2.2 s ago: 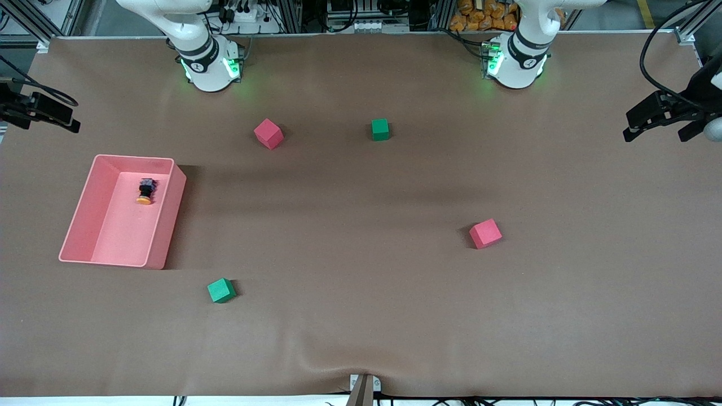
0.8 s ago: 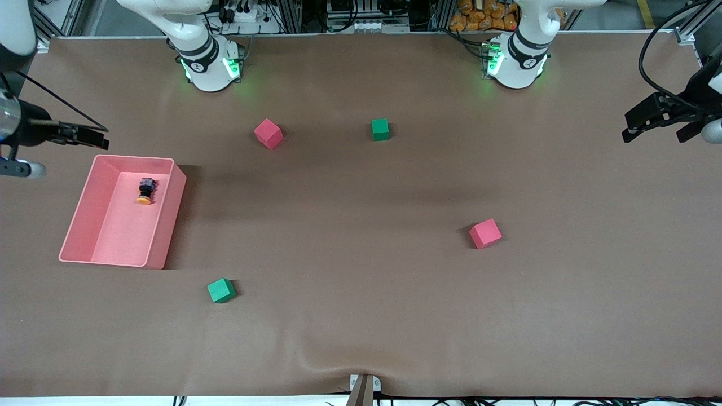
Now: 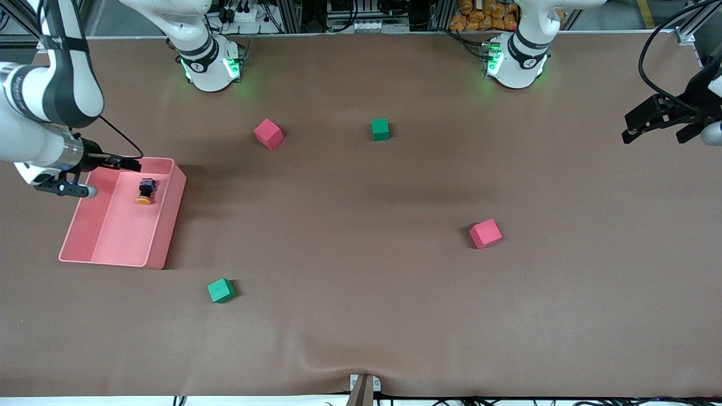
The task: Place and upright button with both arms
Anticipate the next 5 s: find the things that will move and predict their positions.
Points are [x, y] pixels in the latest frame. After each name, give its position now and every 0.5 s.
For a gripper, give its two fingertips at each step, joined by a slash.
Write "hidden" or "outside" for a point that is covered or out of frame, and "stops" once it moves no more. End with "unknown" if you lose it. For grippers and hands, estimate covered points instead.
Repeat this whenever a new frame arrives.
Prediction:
black push button with orange cap: [146, 191] [146, 191] [146, 191] [146, 191] [146, 191] [146, 191] [144, 191] [142, 192] [139, 192] [130, 192] [116, 192]
robot's right gripper: [106, 163]/[137, 167] [109, 174]/[137, 176] [113, 179]/[141, 179] [118, 185]/[145, 185] [128, 187]/[154, 189] [132, 186]/[158, 188] [133, 186]/[157, 187] [137, 186]/[150, 188] [137, 186]/[148, 188] [132, 186]/[143, 187] [113, 187]/[125, 187]

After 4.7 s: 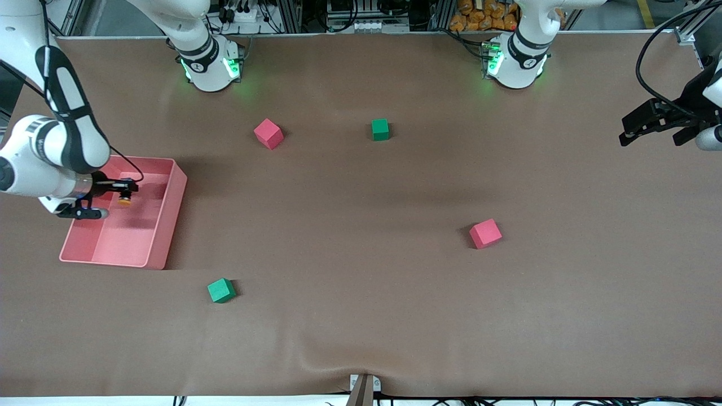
black push button with orange cap: [125, 192] [111, 192] [114, 190] [147, 195] [188, 200] [236, 203] hidden hidden hidden hidden hidden
robot's left gripper: [623, 142]/[673, 141] [620, 145]/[670, 144] [618, 145]/[668, 145] [617, 145]/[667, 145] [615, 147]/[664, 146] [612, 149]/[661, 148] [612, 149]/[661, 148] [608, 150]/[657, 150] [601, 151]/[650, 152] [596, 153]/[644, 154] [591, 154]/[639, 155]
robot's right gripper: [123, 187]/[135, 187] [109, 185]/[121, 185] [109, 181]/[123, 179] [137, 193]/[153, 188] [177, 197]/[193, 192] [238, 200]/[254, 197] [299, 198]/[314, 193] [339, 202]/[353, 199] [353, 208]/[366, 205] stops

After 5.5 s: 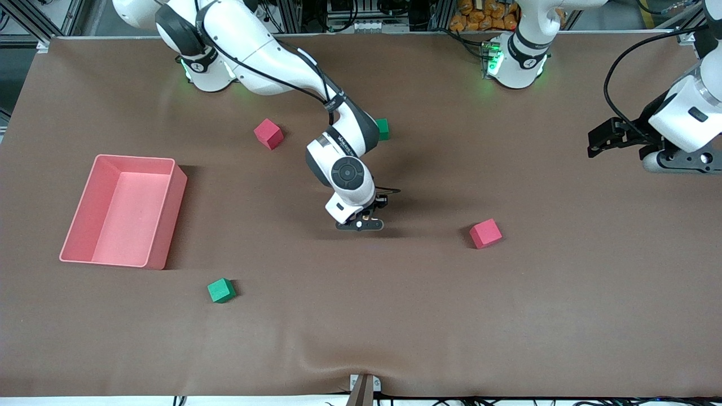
robot's left gripper: [591, 154]/[639, 155] [591, 154]/[639, 155] [570, 156]/[617, 158] [513, 180]/[556, 184] [462, 203]/[502, 205] [420, 214]/[457, 216] [388, 222]/[422, 223] [363, 222]/[395, 223] [347, 218]/[377, 218] stops
robot's right gripper: [359, 207]/[373, 207] [353, 209]/[382, 208] [335, 206]/[366, 205] [298, 209]/[332, 206] [256, 209]/[290, 204] [222, 206]/[255, 202] [208, 206]/[239, 203] [169, 207]/[200, 203] [142, 201]/[172, 197] [120, 189]/[153, 183] [70, 167]/[110, 160]

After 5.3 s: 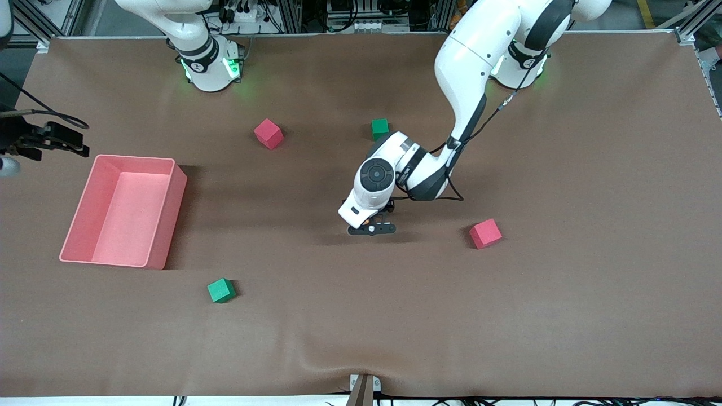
black push button with orange cap: hidden hidden hidden hidden hidden [370, 225] [362, 218] [359, 208] [361, 199] [357, 193] [355, 188]
robot's left gripper: [352, 213]/[378, 211] [354, 212]/[377, 211] [354, 210]/[375, 210] [358, 212]/[372, 211] [360, 219]/[373, 218] [360, 222]/[374, 221] [350, 218]/[364, 213] [352, 215]/[365, 208] [355, 204]/[367, 197] [351, 197]/[363, 190] [349, 196]/[361, 190]
robot's right gripper: [42, 156]/[86, 152] [19, 146]/[65, 146] outside/[39, 144] [8, 148]/[53, 151] [11, 141]/[56, 146] [25, 136]/[72, 138] [24, 136]/[71, 137] [24, 136]/[71, 137] [25, 135]/[72, 137] [26, 141]/[71, 143] [21, 147]/[66, 151]

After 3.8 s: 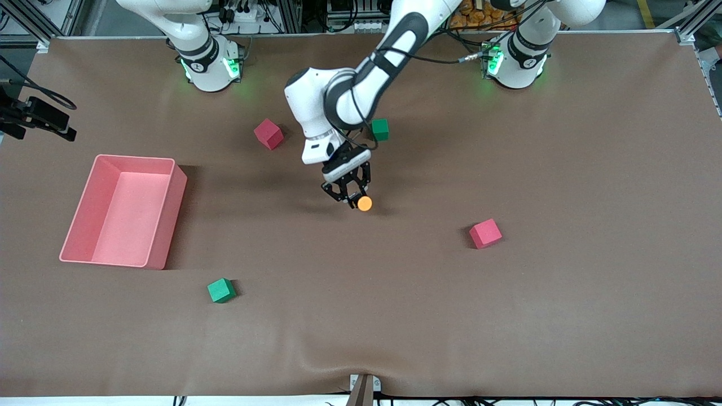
black push button with orange cap: [362, 202] [359, 195] [355, 189] [357, 190] stops
robot's left gripper: [353, 207]/[365, 199] [353, 201]/[365, 194] [347, 196]/[360, 189] [351, 198]/[363, 192] [353, 200]/[365, 194] [355, 201]/[367, 195] [354, 201]/[367, 195] [347, 201]/[371, 189] [339, 192]/[364, 180] [328, 168]/[354, 155] [331, 168]/[362, 152]
robot's right gripper: [26, 135]/[73, 137] [28, 136]/[74, 138] [22, 147]/[67, 151] [21, 149]/[66, 153] [28, 153]/[73, 156] [16, 156]/[60, 161] [24, 154]/[68, 158] [43, 153]/[86, 155] [25, 152]/[69, 156] [19, 154]/[64, 157] [17, 145]/[62, 150]

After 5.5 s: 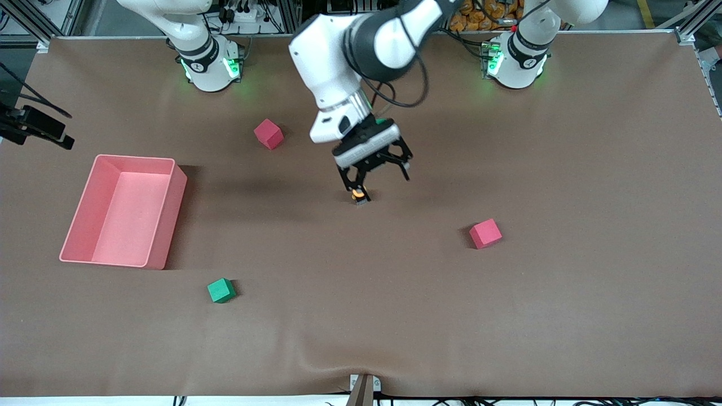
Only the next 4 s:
robot's left gripper: [370, 200]/[405, 181] [401, 230]/[440, 214] [465, 247]/[509, 235] [515, 236]/[559, 227] [565, 182]/[612, 174] [609, 139]/[658, 132] [652, 143]/[702, 138] [662, 140]/[712, 135] [655, 138]/[705, 134]
robot's right gripper: [26, 141]/[70, 145] [34, 133]/[80, 135] [40, 133]/[85, 135] stops

